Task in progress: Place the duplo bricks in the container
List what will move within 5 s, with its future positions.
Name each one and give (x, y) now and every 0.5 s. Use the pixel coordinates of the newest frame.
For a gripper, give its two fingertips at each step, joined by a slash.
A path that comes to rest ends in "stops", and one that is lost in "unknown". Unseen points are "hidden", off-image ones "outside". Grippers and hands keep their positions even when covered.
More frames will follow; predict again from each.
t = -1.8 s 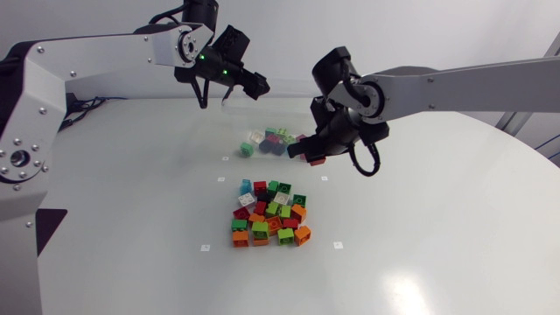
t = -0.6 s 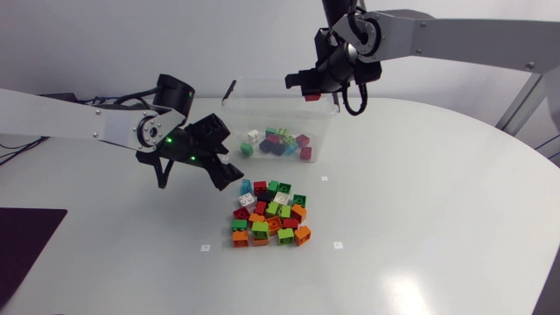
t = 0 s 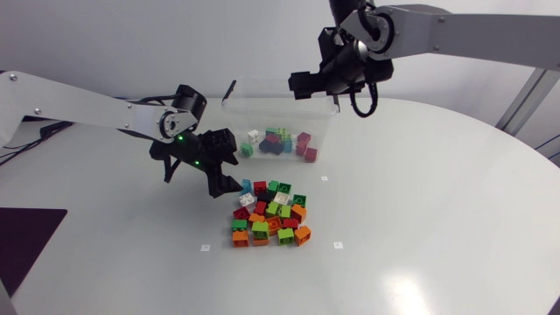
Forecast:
translucent blue brick: (246, 186) (246, 186) (246, 188) (240, 190) (224, 185) (224, 155) (224, 124) (255, 87) hidden hidden (253, 139)
orange brick: (298, 213) (298, 213) (298, 213) (298, 213) hidden hidden hidden hidden (325, 154) (319, 127) (313, 99)
robot's left gripper: (238, 167)/(242, 195) (243, 171)/(243, 198) (250, 183)/(248, 204) (246, 196)/(245, 207) (224, 189)/(224, 201) (216, 161)/(217, 173) (225, 122)/(229, 134) (253, 84)/(260, 92) (255, 73)/(266, 81) (226, 68)/(251, 87) (209, 103)/(232, 132)
robot's right gripper: (296, 100)/(328, 97) (308, 136)/(342, 130) (299, 184)/(332, 172) (300, 210)/(326, 198) (297, 223)/(314, 212) (290, 222)/(301, 215) (294, 219)/(300, 215) (313, 190)/(321, 186) (323, 154)/(331, 151) (316, 117)/(324, 115) (309, 99)/(317, 97)

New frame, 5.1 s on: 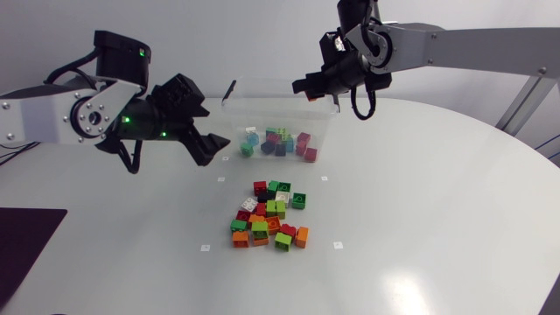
orange brick: (312, 94) (299, 124) (297, 132) stops
green brick: (239, 226) (239, 226) (239, 226) (240, 227) (242, 231) (224, 234) (220, 189) (231, 140) (252, 96) (254, 102) (252, 119)
orange brick: (301, 237) (301, 237) (301, 237) (302, 237) (304, 238) (304, 238) (304, 238) (307, 235) (318, 202) (319, 160) (318, 118)
robot's left gripper: (210, 116)/(231, 146) (222, 180)/(227, 218) (230, 209)/(228, 244) (239, 221)/(237, 245) (240, 231)/(239, 243) (221, 235)/(220, 247) (214, 195)/(215, 207) (227, 144)/(232, 154) (248, 97)/(255, 104) (254, 86)/(265, 94) (230, 93)/(254, 112)
robot's right gripper: (307, 96)/(315, 95) (301, 94)/(318, 92) (311, 83)/(344, 79) (319, 147)/(351, 139) (305, 222)/(329, 197) (302, 257)/(318, 226) (302, 262)/(314, 236) (302, 252)/(307, 241) (315, 215)/(322, 205) (318, 169)/(326, 161) (315, 112)/(325, 108)

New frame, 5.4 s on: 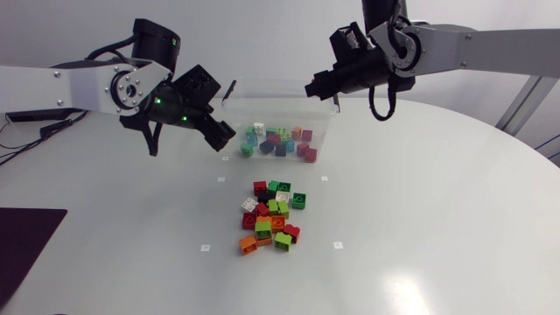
orange brick: (317, 85) (313, 108) (310, 131) (309, 140) stops
orange brick: (248, 245) (248, 245) (248, 245) (246, 248) (242, 252) (238, 256) (226, 260) (219, 262) (219, 259) (214, 255) (217, 218)
red brick: (291, 234) (291, 234) (291, 234) (291, 234) (291, 234) (291, 234) (290, 233) (290, 233) (299, 221) (312, 177) (308, 113)
robot's left gripper: (213, 113)/(236, 139) (219, 151)/(235, 184) (229, 198)/(236, 236) (242, 230)/(248, 266) (245, 249)/(248, 267) (231, 261)/(232, 272) (217, 257)/(219, 268) (211, 255)/(215, 288) (215, 246)/(225, 271) (209, 263)/(212, 273) (209, 219)/(213, 227)
robot's right gripper: (309, 94)/(319, 91) (301, 95)/(321, 89) (312, 98)/(342, 89) (318, 151)/(348, 140) (304, 220)/(328, 198) (295, 243)/(312, 220) (293, 250)/(305, 231) (289, 249)/(295, 238) (300, 236)/(305, 227) (317, 189)/(323, 181) (310, 118)/(318, 113)

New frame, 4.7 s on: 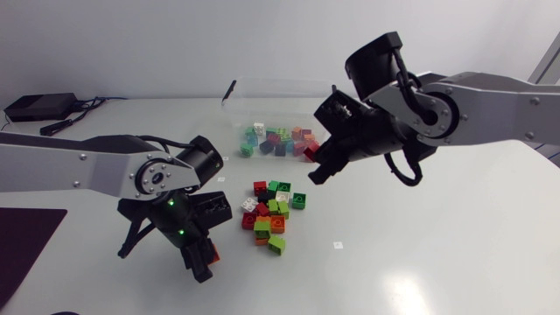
orange brick: (211, 254) (220, 193) (231, 117) (248, 84) (259, 94) (263, 124) (265, 136) stops
red brick: (312, 152) (305, 88) (295, 128) (273, 142) (273, 142) (270, 145) stops
dark green brick: (299, 201) (299, 201) (299, 201) (299, 201) (299, 201) (299, 201) (299, 201) (296, 204) (303, 189) (319, 138) (320, 124)
lime green brick: (262, 229) (262, 229) (262, 229) (262, 229) (262, 229) (262, 229) (262, 229) (262, 229) (262, 229) (262, 229) (261, 202)
robot's left gripper: (206, 257)/(209, 266) (217, 196)/(221, 204) (229, 121)/(235, 127) (245, 88)/(252, 91) (253, 86)/(265, 91) (230, 102)/(251, 119) (218, 139)/(231, 169) (224, 182)/(229, 219) (248, 211)/(246, 251) (265, 219)/(262, 253) (265, 234)/(264, 243)
robot's right gripper: (315, 164)/(322, 157) (304, 99)/(312, 96) (290, 102)/(306, 96) (296, 108)/(325, 98) (307, 172)/(333, 153) (303, 213)/(318, 189) (298, 215)/(310, 192) (298, 215)/(303, 204) (306, 201)/(310, 191) (325, 165)/(331, 156) (318, 101)/(327, 96)

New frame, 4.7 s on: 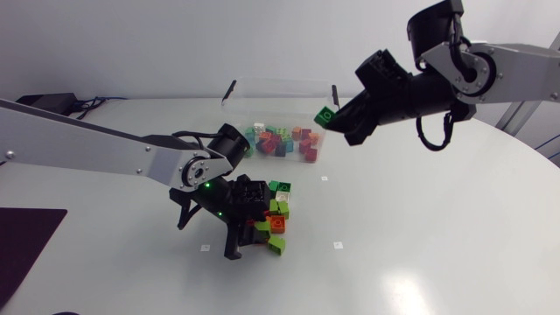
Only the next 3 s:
dark green brick: (326, 117) (317, 128) (309, 139) (300, 150) stops
lime green brick: (263, 229) (260, 184) (258, 139) (256, 94) (259, 93) (275, 110) (301, 138)
robot's left gripper: (266, 228)/(264, 248) (261, 222)/(261, 231) (255, 150)/(258, 158) (256, 96)/(261, 101) (258, 79)/(264, 82) (246, 83)/(268, 95) (205, 111)/(228, 133)
robot's right gripper: (325, 130)/(332, 122) (313, 98)/(322, 93) (296, 105)/(313, 97) (310, 122)/(336, 107) (311, 194)/(331, 168) (289, 251)/(305, 215) (287, 271)/(301, 238)

